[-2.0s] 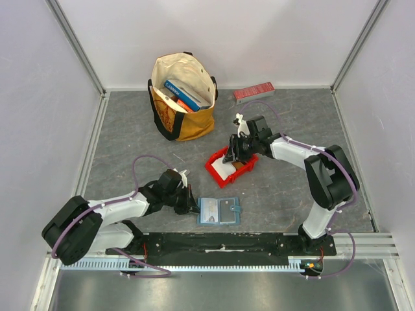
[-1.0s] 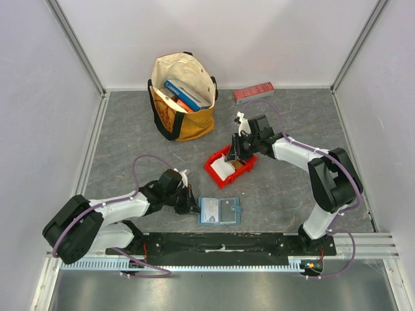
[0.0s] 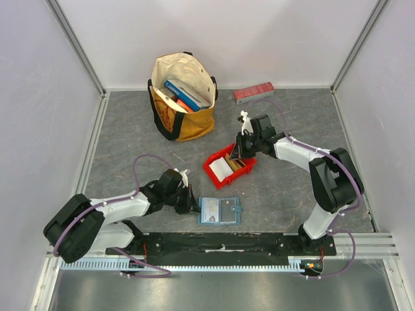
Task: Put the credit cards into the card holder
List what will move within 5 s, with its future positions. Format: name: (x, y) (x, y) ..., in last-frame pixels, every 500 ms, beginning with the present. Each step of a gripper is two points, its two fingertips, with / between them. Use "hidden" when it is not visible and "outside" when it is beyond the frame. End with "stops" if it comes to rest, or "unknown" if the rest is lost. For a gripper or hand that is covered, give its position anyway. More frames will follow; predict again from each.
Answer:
gold credit card with black stripe: (231, 163) (232, 163) (233, 162) (235, 159) (234, 154) (217, 189) (205, 200) stops
robot's right gripper: (230, 158)/(230, 158) (233, 160)/(233, 160) (232, 167)/(232, 167) (234, 162)/(234, 162) (236, 149)/(236, 149) (212, 201)/(212, 201) (205, 202)/(205, 202) stops

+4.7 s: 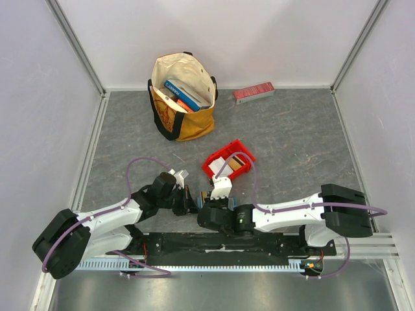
gold credit card with black stripe: (206, 201) (206, 201) (206, 201) (205, 199) (207, 198) (206, 199) (207, 199) (209, 198) (219, 197) (226, 195) (238, 201)
robot's right gripper: (205, 204)/(205, 204) (206, 204)/(206, 204) (206, 203)/(206, 203) (206, 202)/(206, 202) (206, 200)/(206, 200) (205, 201)/(205, 201) (207, 202)/(207, 202) (209, 201)/(209, 201) (220, 200)/(220, 200) (223, 197)/(223, 197) (240, 201)/(240, 201)

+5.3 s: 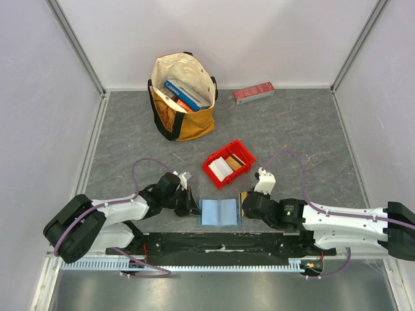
gold credit card with black stripe: (244, 204) (237, 207) hidden (222, 199) (225, 210) (222, 211) (222, 211) stops
robot's right gripper: (243, 205)/(243, 205) (236, 209)/(236, 209) (232, 206)/(232, 206) (226, 194)/(226, 194) (224, 211)/(224, 211) (221, 212)/(221, 212) (220, 213)/(220, 213) (219, 212)/(219, 212) (216, 214)/(216, 214) (212, 207)/(222, 210) (208, 210)/(222, 211)

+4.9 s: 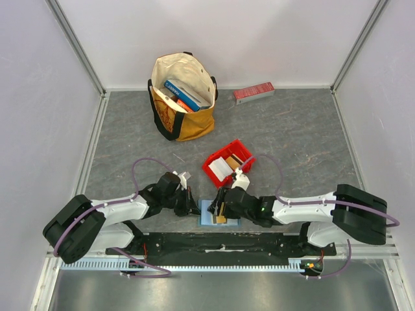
gold credit card with black stripe: (219, 212) (217, 212) (216, 212) (213, 212) stops
robot's right gripper: (209, 209)/(222, 210) (207, 211)/(221, 211) (210, 212)/(223, 212) (208, 212)/(217, 211) (208, 206)/(218, 206) (208, 212)/(218, 212) (209, 213)/(214, 212) (209, 180)/(226, 177) (216, 157)/(234, 153) (216, 165)/(232, 161) (213, 168)/(226, 164)

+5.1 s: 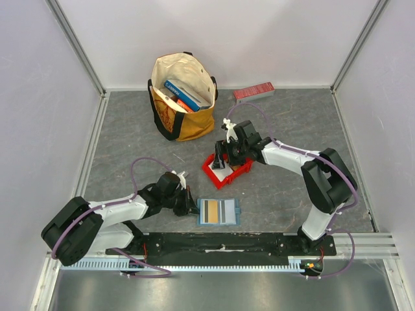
gold credit card with black stripe: (231, 165) (231, 165) (231, 165) (230, 163) (230, 160) hidden hidden hidden (253, 200) (222, 203) (208, 202)
robot's right gripper: (214, 168)/(226, 164) (215, 165)/(225, 162) (219, 163)/(224, 162) (223, 161)/(224, 161) (232, 154)/(232, 154) (240, 157)/(240, 157) (260, 189)/(260, 189) (257, 196)/(257, 196) (257, 198)/(257, 198) (219, 199)/(219, 199) (208, 199)/(208, 199)

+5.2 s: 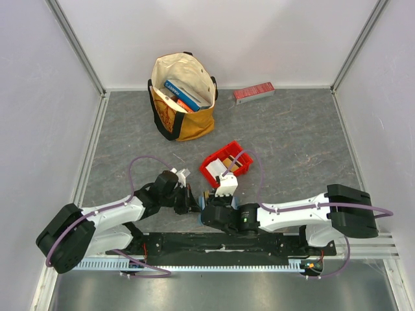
gold credit card with black stripe: (207, 201) (206, 202) (207, 203) (205, 201) (211, 201) (221, 198) (231, 201) hidden hidden hidden hidden
robot's right gripper: (208, 199)/(208, 199) (207, 199)/(207, 199) (211, 197)/(211, 197) (205, 198)/(205, 198) (209, 199)/(209, 199) (221, 197)/(221, 197) (234, 198)/(234, 198) (238, 203)/(238, 203) (237, 204)/(237, 204) (237, 200)/(237, 200) (234, 201)/(234, 201)

